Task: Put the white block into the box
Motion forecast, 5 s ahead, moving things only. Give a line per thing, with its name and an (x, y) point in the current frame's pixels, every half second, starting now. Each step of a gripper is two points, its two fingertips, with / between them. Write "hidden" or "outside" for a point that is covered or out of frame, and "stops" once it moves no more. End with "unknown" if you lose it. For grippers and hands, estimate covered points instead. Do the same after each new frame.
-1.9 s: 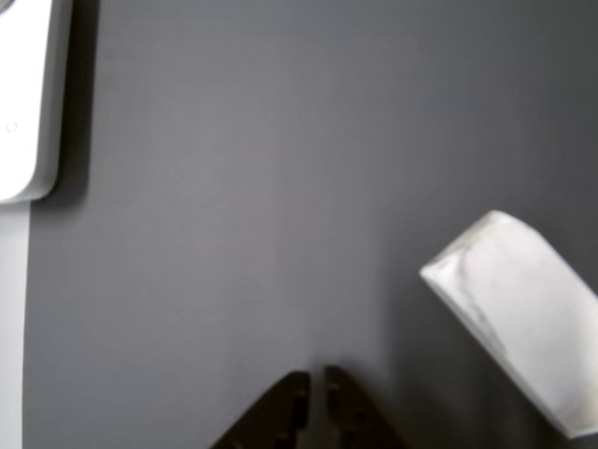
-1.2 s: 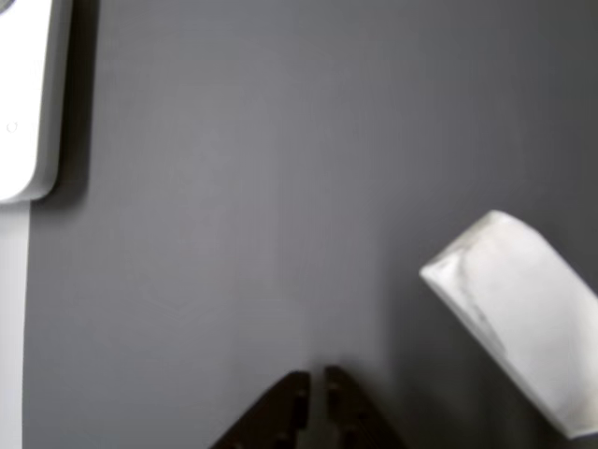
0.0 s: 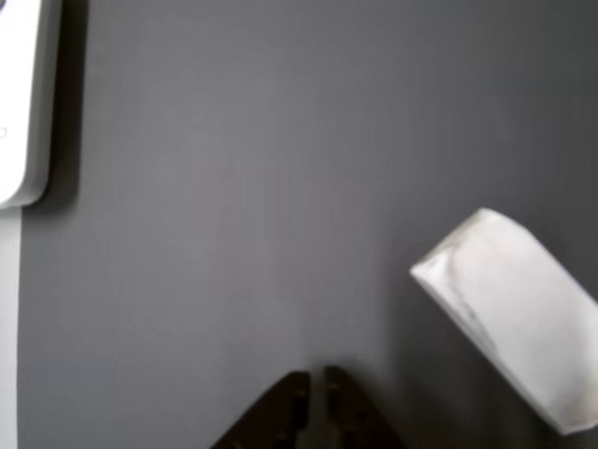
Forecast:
white block: (520, 320) (404, 278) (349, 234) (304, 282) (275, 311) (253, 299) (270, 290) (277, 291) (279, 303) (244, 327) (228, 342)
black gripper: (304, 374)/(331, 369) (304, 374)/(331, 369) (304, 374)/(331, 369) (304, 375)/(331, 369) (304, 375)/(331, 369) (304, 374)/(331, 369) (257, 367)/(330, 367) (196, 366)/(330, 367) (149, 369)/(329, 367) (125, 372)/(328, 366) (127, 372)/(328, 366)

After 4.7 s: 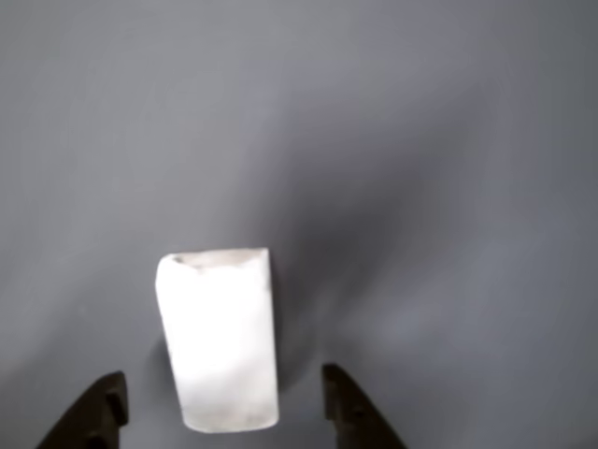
white block: (221, 339) (233, 344) (246, 350) (255, 354) (264, 357) (273, 355) stops
black gripper: (119, 373)/(328, 366) (132, 371)/(328, 366) (145, 369)/(328, 366) (164, 367)/(328, 366) (201, 363)/(331, 366) (213, 363)/(336, 367) stops

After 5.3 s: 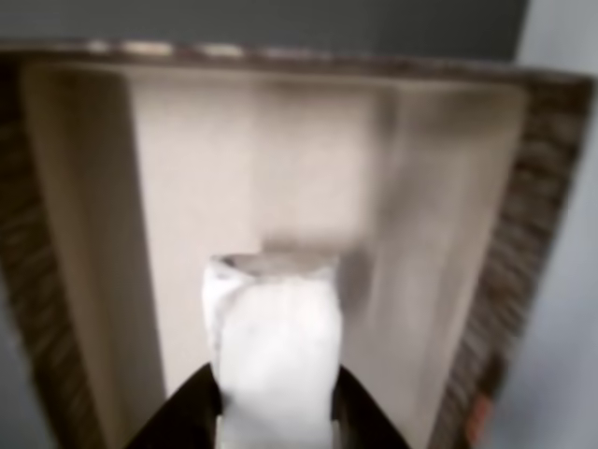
white block: (274, 354) (274, 354) (264, 354) (305, 325) (346, 296) (387, 268) hidden hidden hidden hidden hidden
black gripper: (215, 363)/(336, 368) (215, 363)/(336, 368) (201, 364)/(331, 366) (188, 365)/(330, 366) (175, 366)/(330, 366) (163, 367)/(329, 366) (203, 364)/(330, 366) (270, 370)/(330, 368) (304, 374)/(331, 369) stops

